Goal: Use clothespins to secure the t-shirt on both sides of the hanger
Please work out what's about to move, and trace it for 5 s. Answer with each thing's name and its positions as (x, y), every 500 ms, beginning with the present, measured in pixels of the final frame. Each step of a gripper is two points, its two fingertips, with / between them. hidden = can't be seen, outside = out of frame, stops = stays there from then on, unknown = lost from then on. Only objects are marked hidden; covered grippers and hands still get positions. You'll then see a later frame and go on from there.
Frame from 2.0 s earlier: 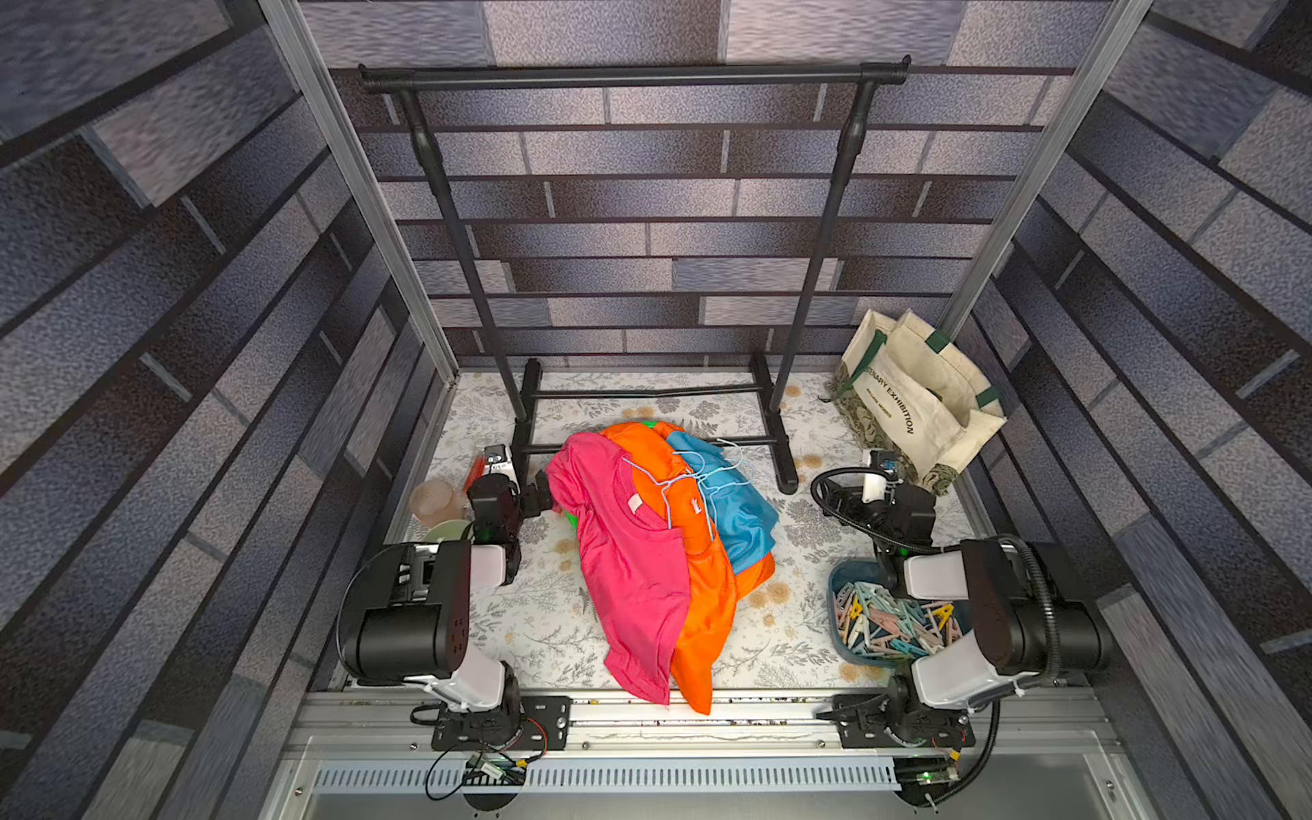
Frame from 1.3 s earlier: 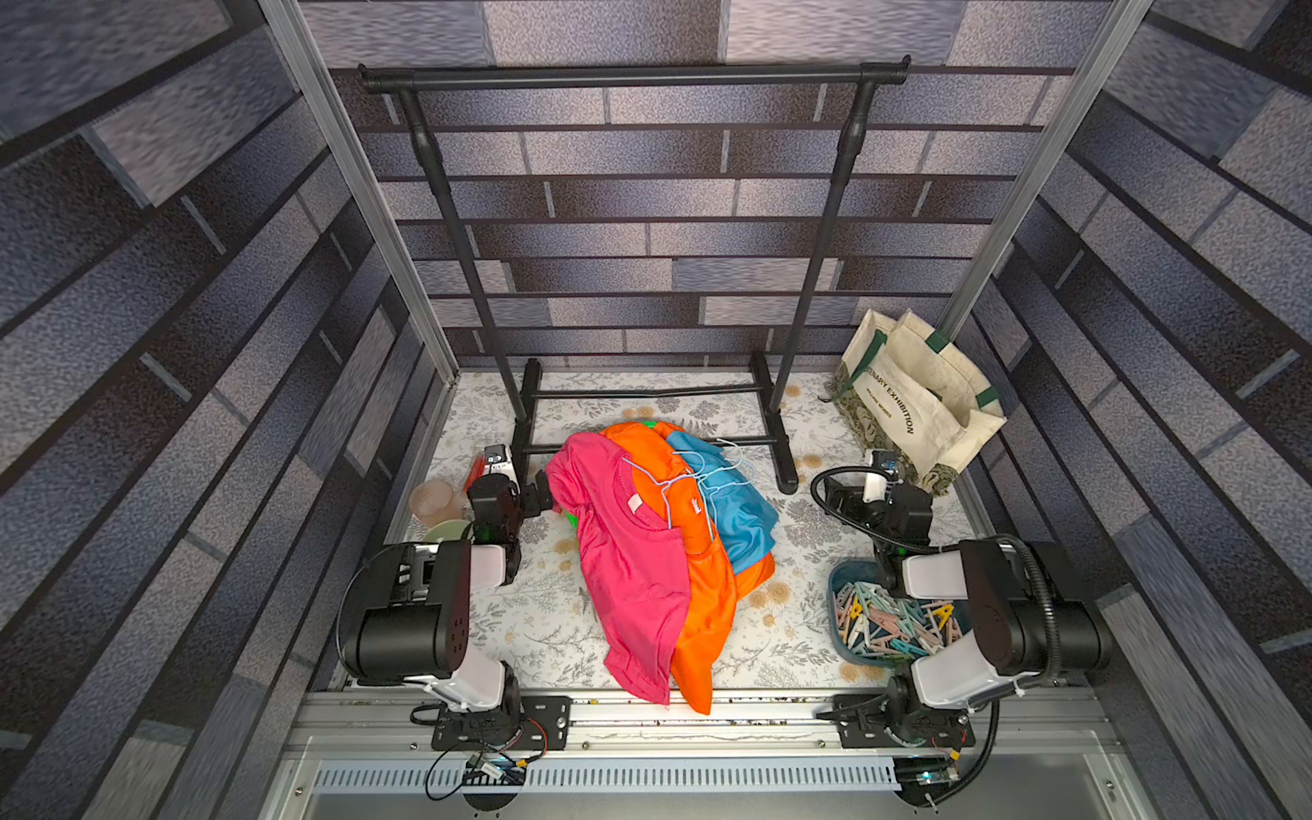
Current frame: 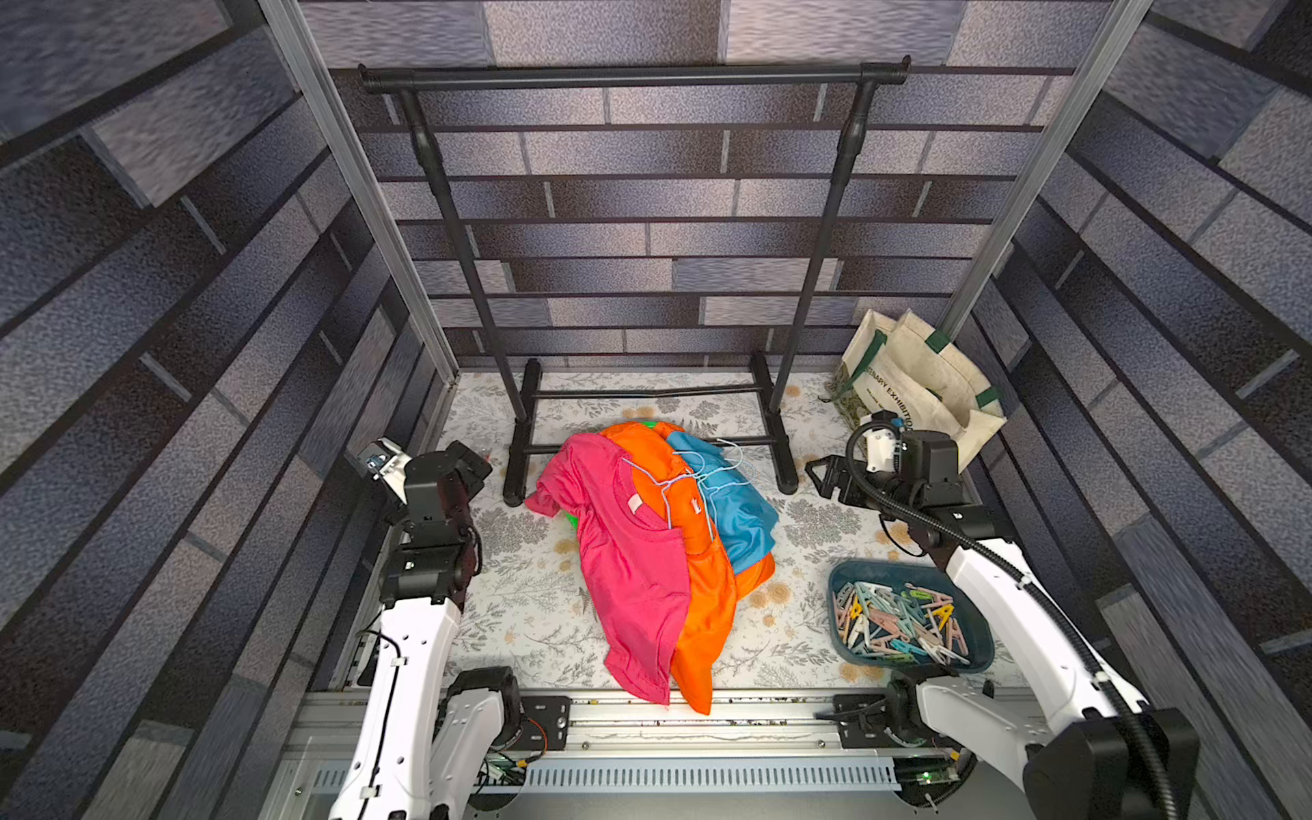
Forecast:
pink t-shirt: (625, 553) (625, 553) (625, 553) (625, 553) (625, 553) (625, 553) (626, 554) (629, 557) (644, 534) stops
white wire hanger: (652, 488) (652, 488) (652, 488) (652, 488) (652, 488) (652, 487) (648, 484) (638, 472) (638, 436) (642, 445) (647, 443)
robot's left gripper: (414, 491)/(458, 447) (458, 477)/(502, 440) (499, 465)/(543, 437) (512, 466)/(554, 441) (549, 451)/(593, 441) (553, 444)/(603, 440) (548, 447)/(603, 443) (534, 447)/(589, 439) (562, 433)/(617, 433) (621, 418)/(674, 431) (651, 408)/(665, 412)
robot's right gripper: (807, 467)/(845, 475) (742, 518)/(767, 515) (704, 506)/(727, 503) (670, 468)/(692, 469) (667, 452)/(669, 452) (678, 426)/(680, 426) (668, 518)/(687, 513) (664, 524)/(665, 524) (682, 486)/(683, 485) (687, 498)/(688, 497) (686, 504)/(687, 503)

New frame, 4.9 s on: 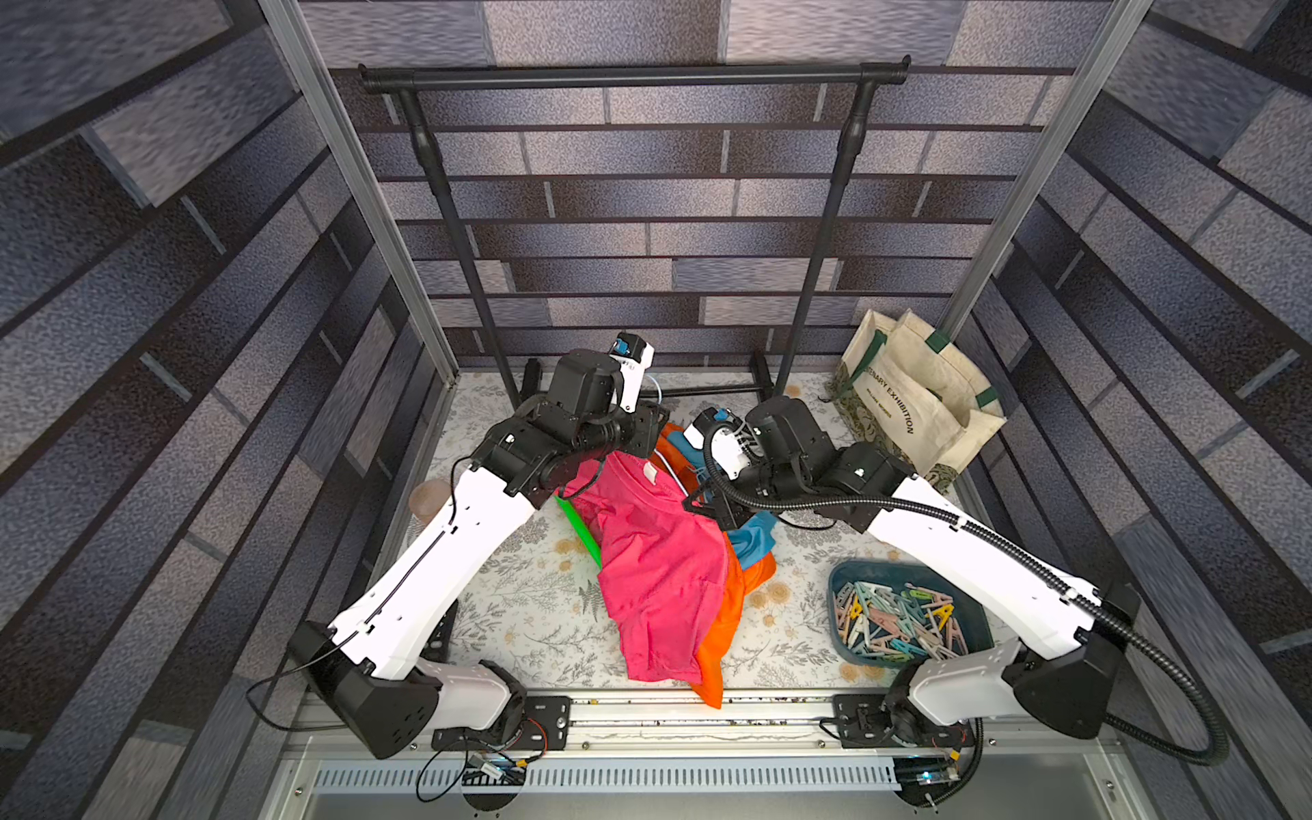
pink t-shirt: (648, 541) (658, 517) (672, 439) (670, 409) (656, 393) (638, 388) (638, 385) (639, 393) (647, 419) (654, 446) (659, 462)
white wire hanger: (646, 447) (653, 416) (660, 329) (662, 292) (636, 268) (607, 260) (613, 259) (612, 266) (633, 312) (653, 358) (652, 390)
robot's left gripper: (646, 410)/(668, 416) (653, 382)/(656, 383) (648, 230)/(653, 231) (690, 196)/(694, 198) (620, 166)/(626, 168) (584, 162)/(590, 164) (603, 169)/(608, 171) (582, 175)/(588, 177) (567, 174)/(573, 176) (645, 269)/(649, 270) (638, 353)/(642, 354)
robot's right gripper: (686, 504)/(687, 503) (682, 504)/(704, 489) (752, 465)/(790, 441) (709, 483)/(745, 457) (698, 524)/(738, 514) (649, 510)/(682, 501) (614, 476)/(614, 476) (686, 392)/(687, 392) (706, 380)/(707, 380) (707, 455)/(718, 456) (759, 530)/(805, 530)

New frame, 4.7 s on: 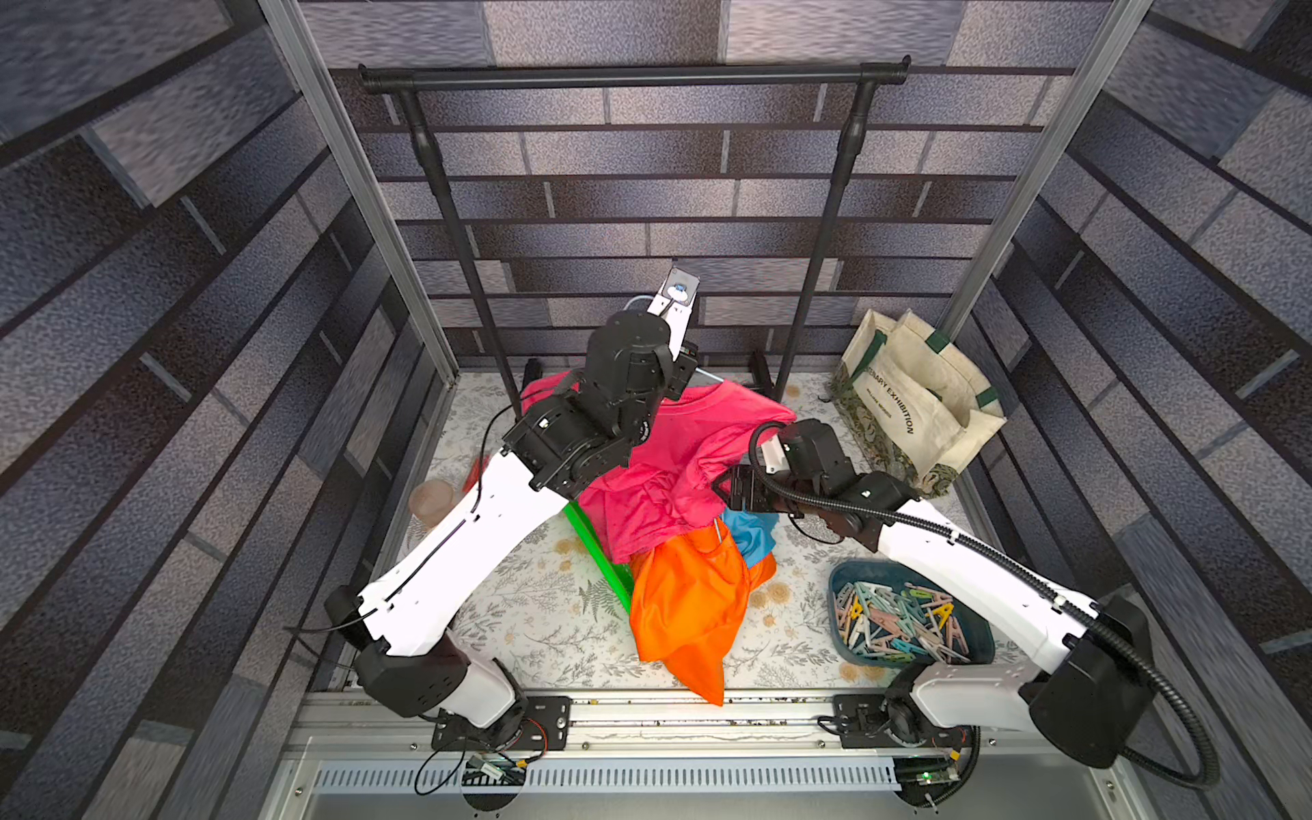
pink t-shirt: (656, 455) (660, 466) (664, 477) (666, 484) (666, 484) (666, 484) (666, 484) (664, 484) stops
white wire hanger: (660, 373) (647, 398) (635, 424) (627, 439) (627, 439) (627, 439) (627, 439) (625, 441) (620, 444) stops
teal bin of clothespins: (908, 617) (908, 617) (908, 617) (900, 602) (878, 564) (865, 541) stops
robot's left gripper: (661, 319)/(665, 320) (630, 364)/(634, 364) (618, 396)/(621, 396) (617, 398)/(620, 398) (616, 400)/(619, 400) (614, 399)/(617, 399) (613, 402)/(616, 403) (611, 405)/(614, 405) (604, 409)/(606, 409) (602, 411)/(605, 411) (587, 414)/(590, 414)
robot's right gripper: (714, 484)/(750, 486) (779, 543)/(827, 545) (852, 575)/(882, 583) (835, 564)/(855, 575) (834, 497)/(848, 505) (847, 491)/(870, 506) (844, 523)/(864, 534) (862, 490)/(868, 493) (851, 514)/(866, 521) (853, 499)/(862, 504) (813, 555)/(823, 558)

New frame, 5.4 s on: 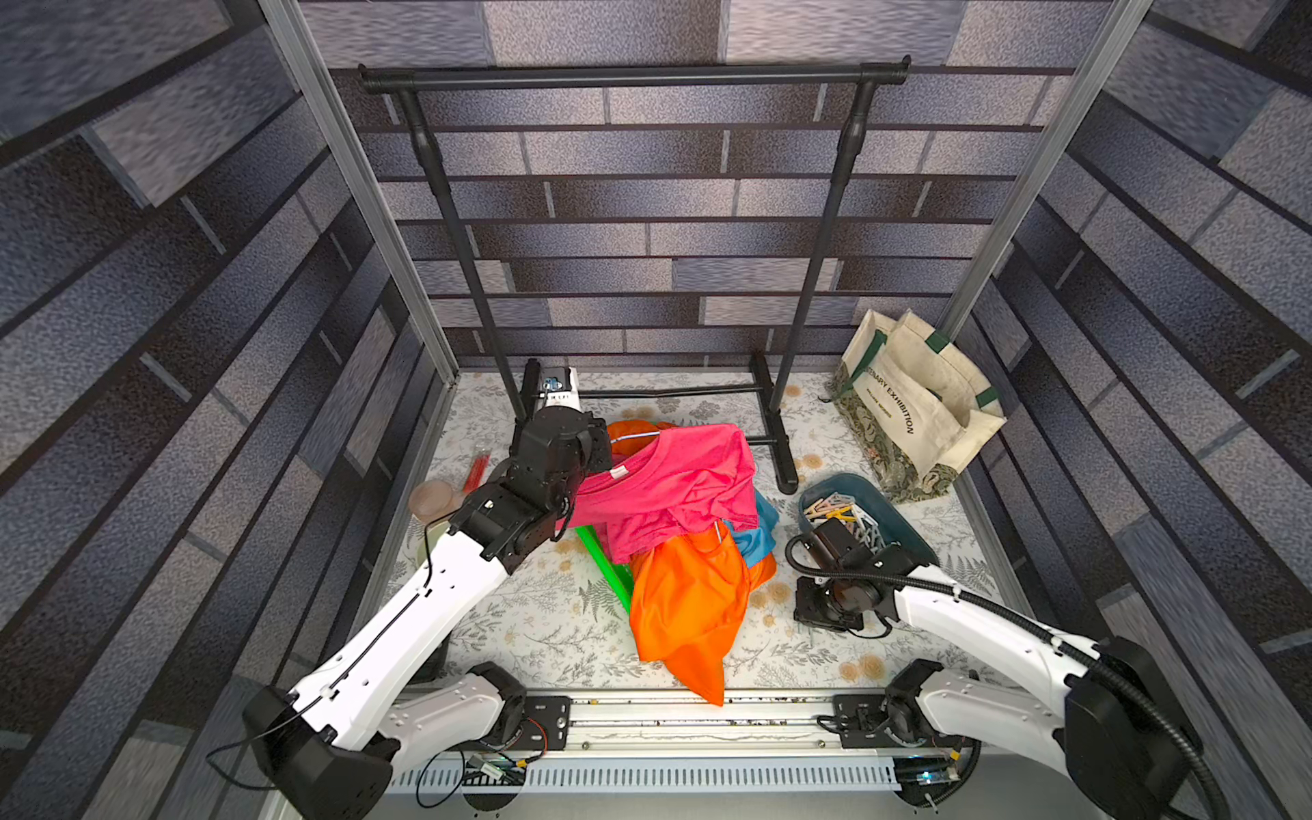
mint green clothespin: (804, 619) (808, 627) (806, 626) (778, 612) (769, 610) stops
robot's left gripper: (587, 416)/(590, 416) (585, 418)/(592, 418) (582, 419)/(590, 419) (591, 431)/(600, 430) (586, 433)/(616, 431) (579, 428)/(616, 426) (574, 425)/(595, 423) stops
robot's right gripper: (797, 616)/(808, 618) (816, 614)/(825, 615) (820, 622)/(821, 623) (774, 609)/(775, 609) (787, 595)/(799, 598) (810, 554)/(825, 558) (781, 601)/(782, 601) (763, 633)/(763, 633) (801, 603)/(801, 603) (772, 608)/(773, 608) (755, 610)/(756, 610)

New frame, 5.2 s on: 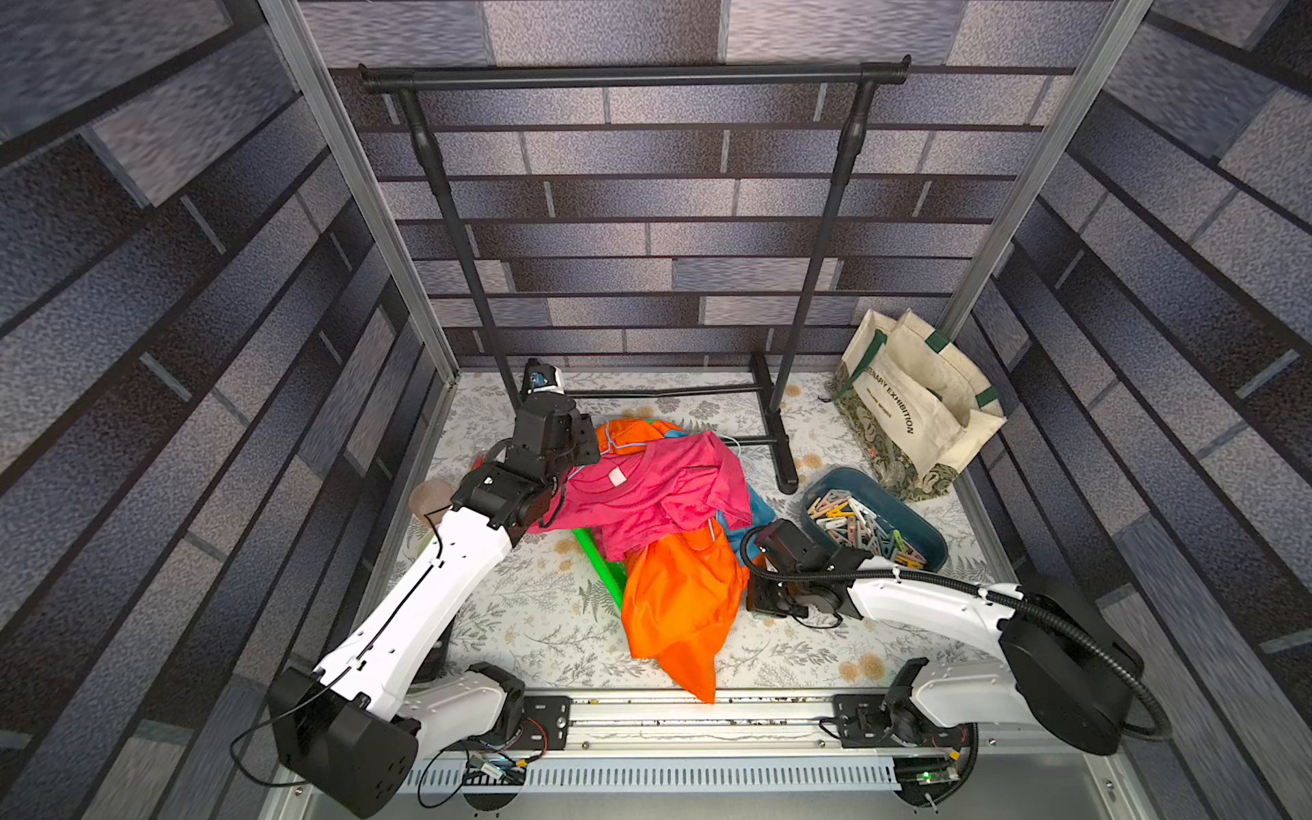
white wire hanger: (613, 455) (613, 455) (613, 455) (613, 455) (613, 455) (613, 455) (613, 455) (614, 453) (617, 443) (624, 430) (643, 436)
mint green clothespin: (761, 605) (763, 605) (766, 606) (769, 606) (778, 593) (790, 572) (792, 572) (794, 570) (795, 560) (798, 533) (804, 495)
robot's left gripper: (564, 425)/(589, 421) (564, 427)/(589, 423) (559, 429)/(600, 423) (546, 431)/(600, 421) (578, 420)/(620, 414) (597, 427)/(621, 423) (605, 432)/(618, 428) (610, 430)/(611, 429) (610, 422)/(612, 421) (617, 395)/(619, 395) (667, 404)/(669, 405)
robot's right gripper: (747, 603)/(748, 603) (784, 621)/(784, 621) (774, 618)/(812, 620) (765, 614)/(785, 611) (779, 593)/(789, 593) (786, 559)/(795, 559) (789, 561)/(798, 561) (792, 559)/(800, 560) (793, 557)/(801, 558) (796, 527)/(804, 527) (800, 482)/(809, 483)

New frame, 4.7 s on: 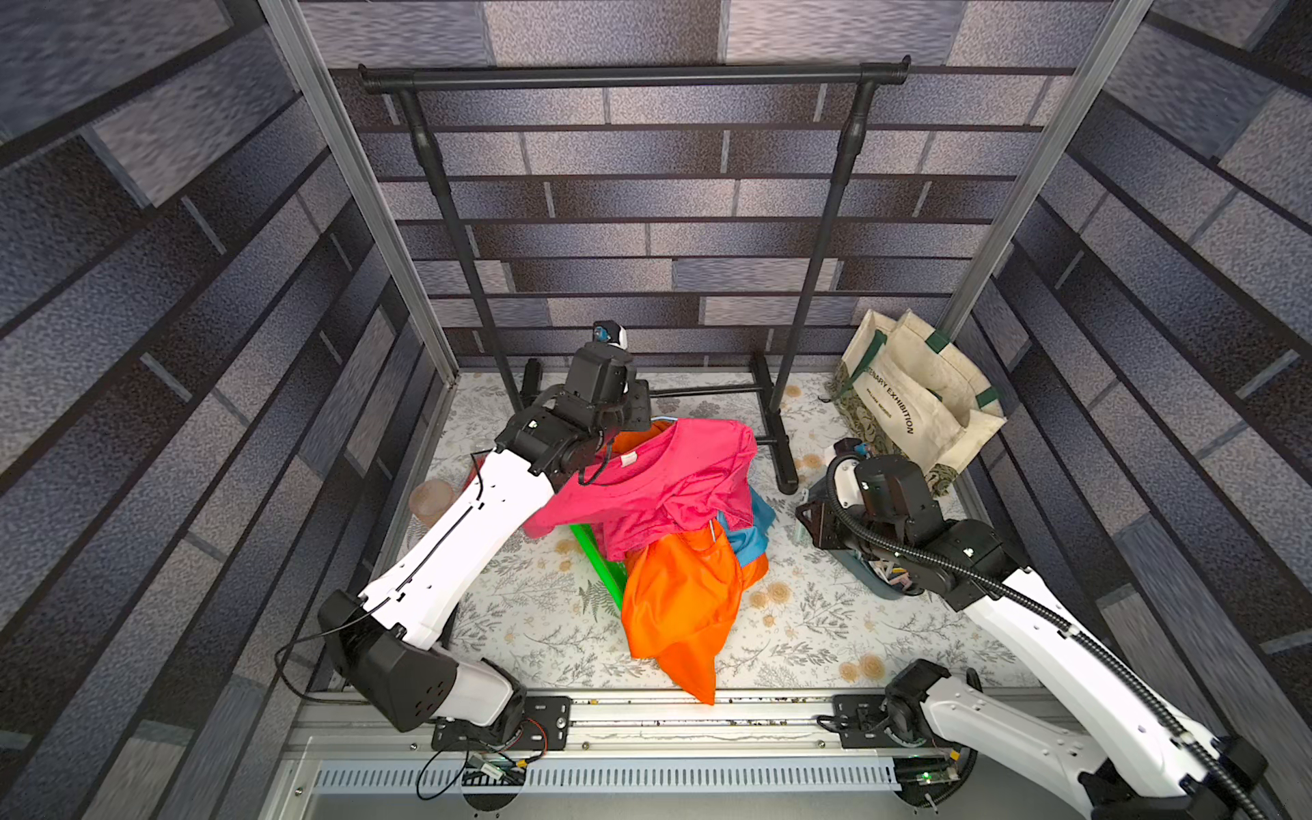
pink t-shirt: (650, 484) (658, 493) (650, 475) (654, 466) (653, 471) (650, 475) (642, 471) (633, 468) (630, 464) (598, 467) (605, 473)
white wire hanger: (627, 430) (654, 440) (637, 410) (632, 393) (633, 400) (631, 407) (620, 402) (609, 397) (599, 394) (559, 399) (573, 404)
mint green clothespin: (802, 517) (805, 480) (794, 432) (768, 392) (748, 391) (731, 391) (726, 385) (721, 380) (706, 371) (624, 325) (627, 326)
robot's left gripper: (633, 392)/(635, 392) (670, 404)/(672, 405) (644, 369)/(646, 369) (628, 342)/(630, 343) (637, 362)/(639, 363) (635, 363)/(637, 364) (627, 362)/(629, 363) (603, 350)/(605, 350) (597, 348)/(600, 348) (518, 333)/(520, 332) (555, 339)/(557, 338)
robot's right gripper: (799, 511)/(807, 511) (803, 481)/(812, 481) (792, 429)/(800, 427) (768, 385)/(773, 380) (734, 374)/(738, 369) (728, 392)/(731, 388) (737, 426)/(740, 421) (760, 462)/(786, 444) (765, 457)/(769, 456) (805, 458)/(830, 459) (838, 530)/(855, 536)

